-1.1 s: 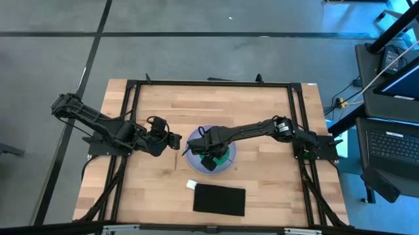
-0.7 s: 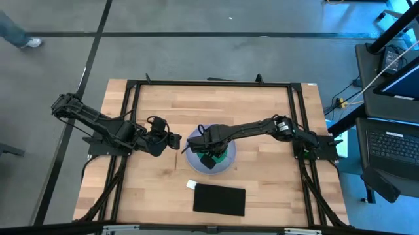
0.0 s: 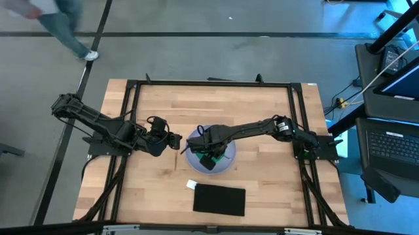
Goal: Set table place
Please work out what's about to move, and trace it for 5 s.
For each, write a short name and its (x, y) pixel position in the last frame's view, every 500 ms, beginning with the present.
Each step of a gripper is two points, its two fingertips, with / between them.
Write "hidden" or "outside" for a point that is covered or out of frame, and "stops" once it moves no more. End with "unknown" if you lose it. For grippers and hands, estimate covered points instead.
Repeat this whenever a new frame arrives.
robot's left gripper: (181, 137)/(182, 137) (181, 137)/(183, 137) (180, 137)/(183, 137) (180, 137)/(183, 137) (181, 137)/(182, 137) (177, 142)/(177, 142) (135, 105)/(135, 106) (125, 113)/(124, 114) (137, 133)/(134, 134) (129, 130)/(125, 132) (142, 142)/(138, 144)
robot's right gripper: (217, 154)/(218, 153) (211, 154)/(212, 152) (207, 157)/(211, 152) (220, 151)/(224, 143) (220, 152)/(225, 142) (262, 158)/(263, 147) (287, 156)/(284, 142) (270, 185)/(263, 173) (260, 162)/(255, 156) (275, 144)/(268, 137) (273, 145)/(267, 138)

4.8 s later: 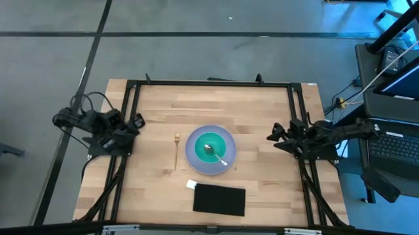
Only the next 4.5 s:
robot's left gripper: (139, 132)/(135, 135) (144, 148)/(141, 150) (145, 163)/(143, 164) (150, 170)/(149, 170) (154, 166)/(154, 166) (166, 139)/(166, 141) stops
robot's right gripper: (274, 145)/(267, 139) (269, 148)/(264, 141) (264, 152)/(260, 145) (263, 152)/(260, 146) (263, 152)/(260, 146) (263, 152)/(260, 146) (264, 152)/(260, 146) (268, 149)/(264, 143) stops

